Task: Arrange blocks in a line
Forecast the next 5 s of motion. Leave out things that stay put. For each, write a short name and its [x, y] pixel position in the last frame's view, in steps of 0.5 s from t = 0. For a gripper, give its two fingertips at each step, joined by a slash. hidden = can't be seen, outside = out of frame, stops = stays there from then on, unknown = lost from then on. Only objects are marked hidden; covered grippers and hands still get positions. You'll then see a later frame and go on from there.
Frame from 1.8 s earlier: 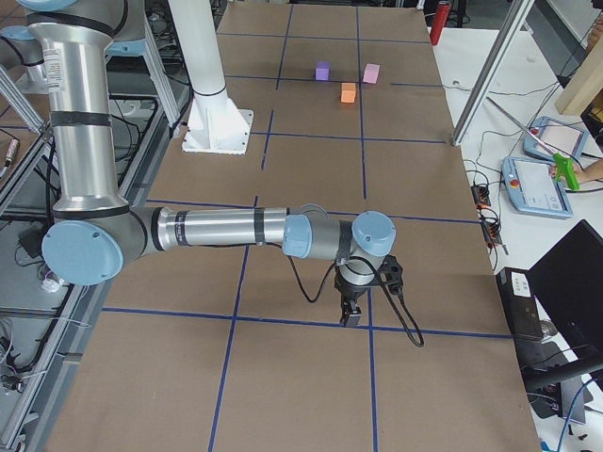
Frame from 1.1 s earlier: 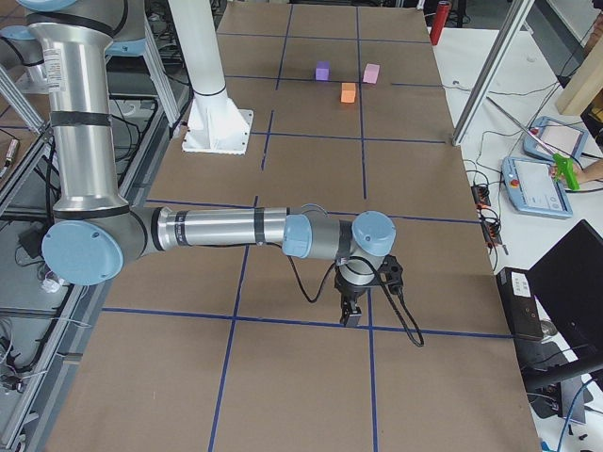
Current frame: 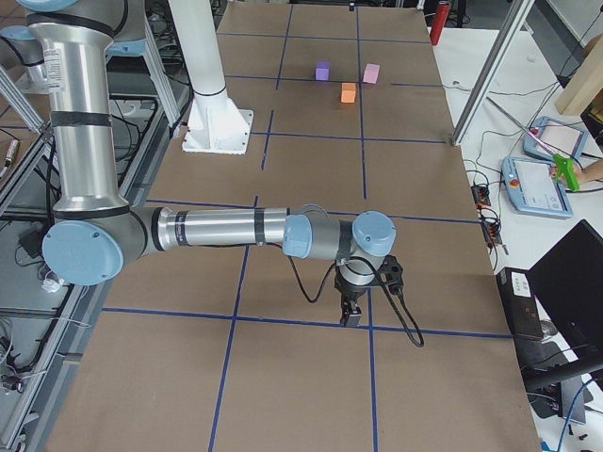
orange block: [349, 92] [349, 92] [349, 92] [349, 92] [349, 92] [349, 92] [349, 92] [349, 92] [349, 92] [351, 75] [354, 54]
robot's left gripper: [348, 8]/[347, 16] [346, 43]/[345, 51] [341, 67]/[341, 76] [347, 77]/[347, 86] [349, 80]/[349, 90] [347, 84]/[347, 95] [346, 86]/[345, 97] [345, 89]/[345, 100] [345, 91]/[345, 100] [351, 81]/[352, 88] [353, 51]/[353, 57]

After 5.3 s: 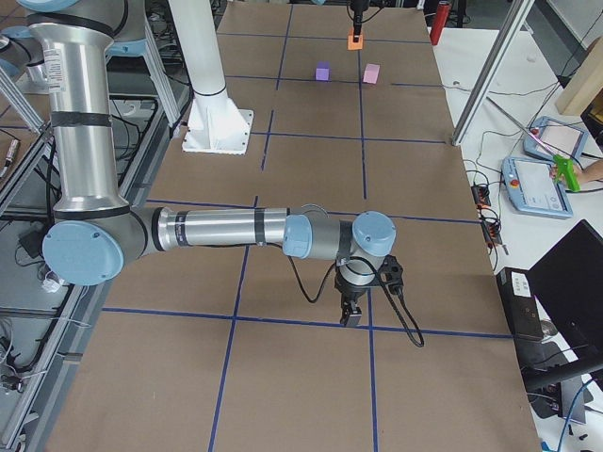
orange block: [355, 40] [349, 39] [350, 49] [350, 59] [350, 64] [350, 67] stops
robot's left gripper: [352, 40]/[351, 46] [347, 38]/[345, 44] [346, 48]/[345, 54] [346, 60]/[346, 66] [346, 65]/[346, 71] [346, 68]/[346, 73] [346, 69]/[345, 75] [345, 70]/[345, 76] [346, 69]/[345, 76] [346, 66]/[345, 76] [355, 52]/[354, 61]

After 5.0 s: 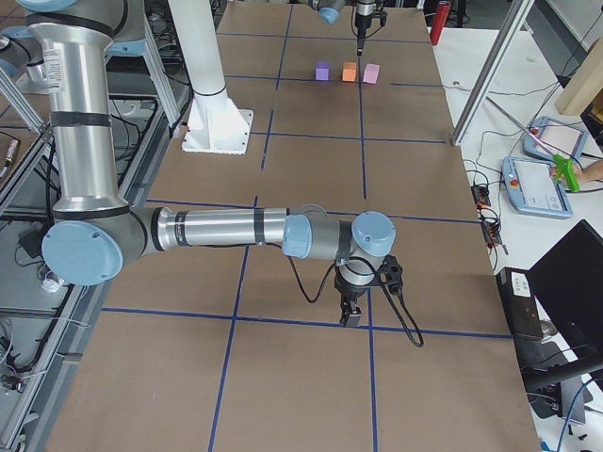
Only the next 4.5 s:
robot's left gripper: [356, 50]/[355, 59] [361, 13]/[358, 23] outside outside outside outside stops

